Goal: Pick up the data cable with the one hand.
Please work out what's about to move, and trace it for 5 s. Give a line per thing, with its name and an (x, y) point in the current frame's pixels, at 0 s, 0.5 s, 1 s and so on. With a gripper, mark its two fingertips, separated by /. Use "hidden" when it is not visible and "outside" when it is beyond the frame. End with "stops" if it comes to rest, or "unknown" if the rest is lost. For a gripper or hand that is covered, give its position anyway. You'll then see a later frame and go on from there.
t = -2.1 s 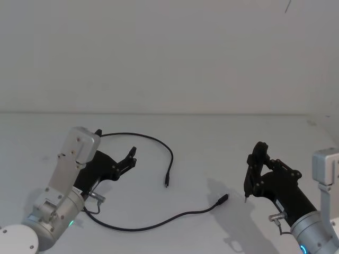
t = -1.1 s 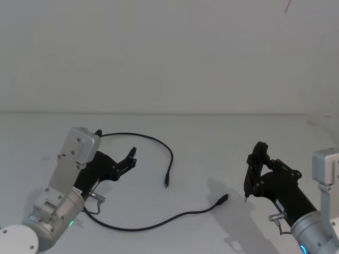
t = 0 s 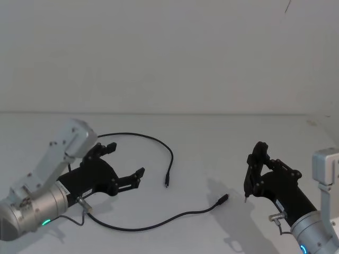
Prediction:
robot's left gripper: (118, 144)/(145, 170) (139, 157)/(161, 186) (155, 171)/(176, 200) (171, 182)/(191, 211) (180, 190)/(199, 218) (184, 193)/(203, 220) (186, 196)/(204, 220) (191, 202)/(200, 214) (193, 206)/(195, 208) (193, 206)/(195, 208) (192, 203)/(193, 204)
robot's right gripper: (251, 155)/(262, 152) (251, 155)/(262, 152) (251, 155)/(262, 152) (251, 155)/(262, 152) (251, 155)/(262, 152) (251, 155)/(262, 152) (251, 155)/(262, 152) (251, 155)/(262, 152) (251, 155)/(262, 152) (251, 155)/(262, 152) (246, 158)/(256, 156)

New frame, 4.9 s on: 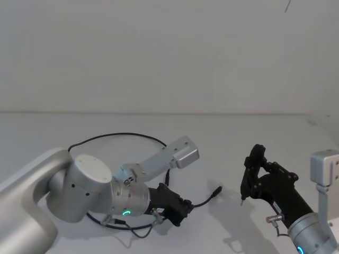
black data cable: (133, 180) (132, 177) (131, 176) stops
black voltage tester pen: (251, 173) (238, 170) (240, 147) (244, 141) (247, 137) (249, 134) (252, 132) (254, 131) (254, 131) (253, 131) (251, 131)
robot's left gripper: (192, 204)/(193, 206) (191, 194)/(192, 196) (188, 192)/(189, 195) (187, 190)/(188, 193) (190, 186)/(191, 188) stops
robot's right gripper: (248, 157)/(258, 155) (238, 155)/(247, 153) (241, 131)/(250, 129) (244, 125)/(254, 123) (246, 126)/(254, 125) (250, 120)/(259, 119) (255, 118)/(263, 117) (256, 117)/(265, 115) (254, 115)/(262, 113) (252, 115)/(260, 113) (251, 115)/(260, 113)

